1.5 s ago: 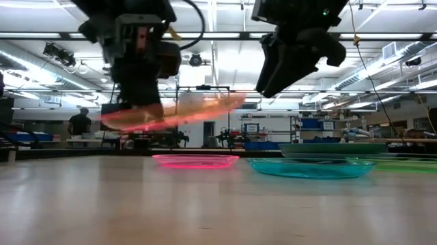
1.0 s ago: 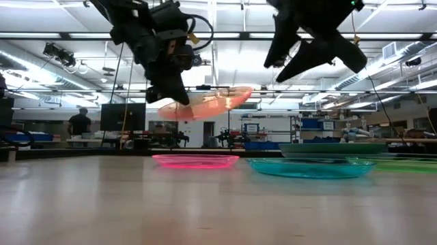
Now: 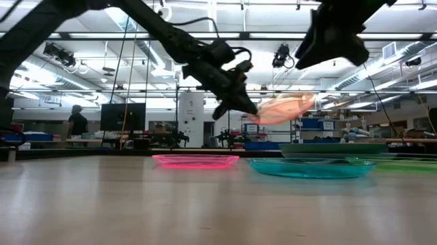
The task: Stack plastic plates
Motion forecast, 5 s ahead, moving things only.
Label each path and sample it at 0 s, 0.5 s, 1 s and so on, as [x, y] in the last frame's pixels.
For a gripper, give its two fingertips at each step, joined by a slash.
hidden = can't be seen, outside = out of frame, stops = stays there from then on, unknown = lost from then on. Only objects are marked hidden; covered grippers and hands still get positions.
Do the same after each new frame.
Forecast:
translucent orange plate: [281, 109] [298, 109] [315, 109] hidden hidden hidden hidden hidden hidden hidden hidden
robot's left gripper: [258, 112]/[259, 112] [285, 112]/[285, 112] [289, 112]/[290, 112] [288, 126]/[289, 126] [290, 124]/[295, 120] [283, 104]/[286, 102] [257, 109]/[258, 108] [218, 128]/[216, 131] [195, 140]/[191, 146] [167, 158]/[160, 166] [177, 151]/[171, 158]
robot's right gripper: [298, 68]/[297, 58] [318, 48]/[320, 42] [324, 32]/[327, 29] [323, 32]/[326, 30] [325, 33]/[327, 31] [335, 29]/[336, 28] [358, 45]/[353, 47] [356, 43]/[350, 45] [355, 43]/[349, 45] [347, 47]/[342, 48] [345, 45]/[340, 47]

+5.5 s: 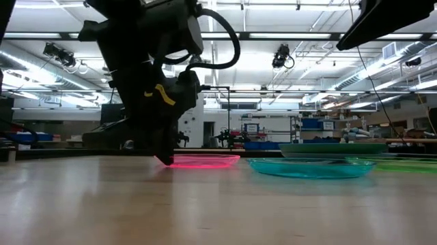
translucent pink plate: [197, 161] [226, 137] [255, 113] [283, 97] [311, 111] hidden hidden hidden hidden hidden hidden
translucent teal plate: [311, 167] [311, 167] [311, 167] [311, 167] [311, 167] [311, 167] [311, 167] [311, 167] [306, 167] [301, 167] [297, 163]
robot's left gripper: [170, 164]/[169, 165] [192, 117]/[191, 118] [242, 98]/[242, 99] [264, 105]/[264, 105] [285, 123]/[285, 123] [307, 128]/[306, 129] [306, 120]/[301, 129] [281, 123]/[271, 128] [266, 134]/[254, 137] [253, 145]/[237, 152] [259, 161]/[241, 173]
robot's right gripper: [342, 48]/[337, 49] [336, 46]/[331, 46] [317, 35]/[317, 35] [310, 34]/[313, 34] [308, 27]/[312, 25] [307, 28]/[311, 27] [309, 28]/[312, 27] [340, 13]/[333, 18] [361, 6]/[349, 15] [358, 25]/[348, 32] [351, 18]/[342, 26]

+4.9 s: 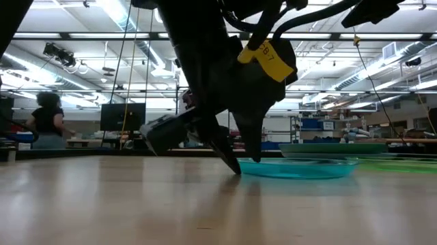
translucent teal plate: [296, 167] [300, 147] [304, 127] [311, 108] [328, 107] [330, 113] [319, 101] [300, 94] [281, 85] [278, 78] [279, 75]
robot's left gripper: [256, 161]/[239, 173] [249, 165]/[242, 169] [253, 130]/[252, 131] [280, 113]/[279, 114] [297, 116]/[297, 117] [300, 123]/[300, 123] [293, 122]/[293, 122] [270, 111]/[270, 111] [256, 89]/[256, 89] [251, 82]/[250, 82] [251, 77]/[251, 77]
robot's right gripper: [351, 18]/[343, 26] [351, 17]/[342, 25] [352, 10]/[344, 20] outside/[349, 4] outside outside outside/[315, 2] [315, 53]/[312, 52] [306, 54]/[297, 44] [309, 61]/[298, 50] [307, 65]/[299, 58]

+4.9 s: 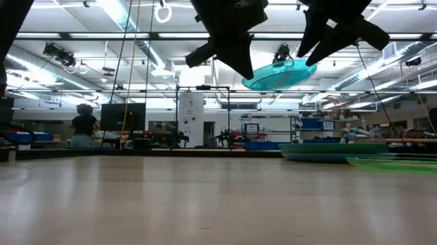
translucent teal plate: [279, 75] [279, 73] [279, 71] [283, 71] [287, 71] [309, 96] [320, 115] [329, 131] [332, 141] hidden hidden
robot's left gripper: [251, 78]/[250, 78] [251, 77]/[251, 77] [251, 76]/[251, 77] [255, 72]/[254, 74] [254, 63]/[249, 70] [221, 53]/[217, 57] [196, 68]/[192, 72] [173, 69]/[170, 72] [154, 59]/[153, 58] [148, 56]/[146, 54] [147, 58]/[146, 55]
robot's right gripper: [307, 65]/[299, 57] [306, 65]/[300, 59] [305, 65]/[304, 63] [306, 66]/[305, 65] [308, 67]/[307, 66] [319, 91]/[319, 90] [322, 112]/[322, 112] [325, 128]/[325, 127] [329, 138]/[329, 137] [324, 125]/[326, 124] [346, 129]/[350, 128]

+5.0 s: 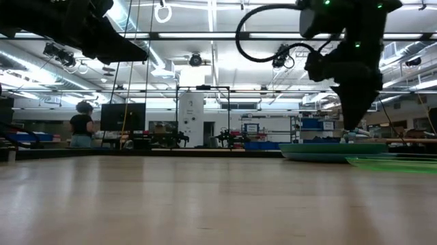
translucent lime green plate: [401, 164] [401, 164] [401, 164] [398, 164] [390, 154] [369, 127] [347, 102] [336, 108] [328, 121] [330, 138] [333, 144]
robot's right gripper: [346, 129]/[350, 128] [368, 147]/[369, 143] [395, 165]/[393, 157] [396, 164]/[395, 162] [392, 155]/[392, 155] [357, 115]/[357, 115] [349, 92]/[349, 92] [327, 87]/[327, 87] [330, 110]/[330, 110] [333, 130]/[332, 130] [334, 143]/[333, 140]

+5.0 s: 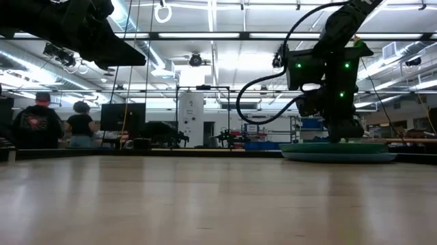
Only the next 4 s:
robot's left gripper: [146, 62]/[145, 59] [139, 50]/[137, 46] [121, 48]/[119, 43] [105, 37]/[104, 36] [90, 35]/[90, 34] outside stops
robot's right gripper: [334, 143]/[333, 140] [328, 130]/[329, 126] [307, 90]/[310, 94] [318, 76]/[320, 83] [326, 68]/[328, 75] stops

